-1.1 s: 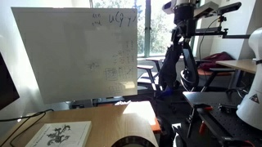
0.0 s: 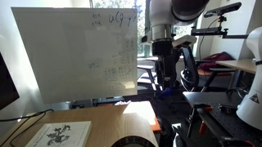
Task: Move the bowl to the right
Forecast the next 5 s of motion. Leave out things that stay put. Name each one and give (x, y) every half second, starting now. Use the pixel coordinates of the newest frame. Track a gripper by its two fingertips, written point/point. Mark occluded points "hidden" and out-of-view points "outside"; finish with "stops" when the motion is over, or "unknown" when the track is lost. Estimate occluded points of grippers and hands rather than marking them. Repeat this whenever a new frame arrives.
patterned-rim bowl: (133, 143) (133, 143) (133, 143) (133, 143) (133, 143) (127, 142) (117, 140) (119, 135) (127, 127) (130, 124) (130, 124)
orange chopsticks: hidden hidden hidden hidden hidden hidden (108, 141) (118, 135) (128, 125) (130, 122) (130, 122)
gripper: (159, 83)/(166, 87) (144, 110)/(145, 123) (141, 121)/(138, 135) (143, 132)/(139, 143) (142, 142)/outside (136, 145)/(133, 145) (132, 141)/(130, 142) (134, 127)/(132, 128) (143, 119)/(141, 119) (145, 116)/(141, 117) (153, 112)/(144, 115)

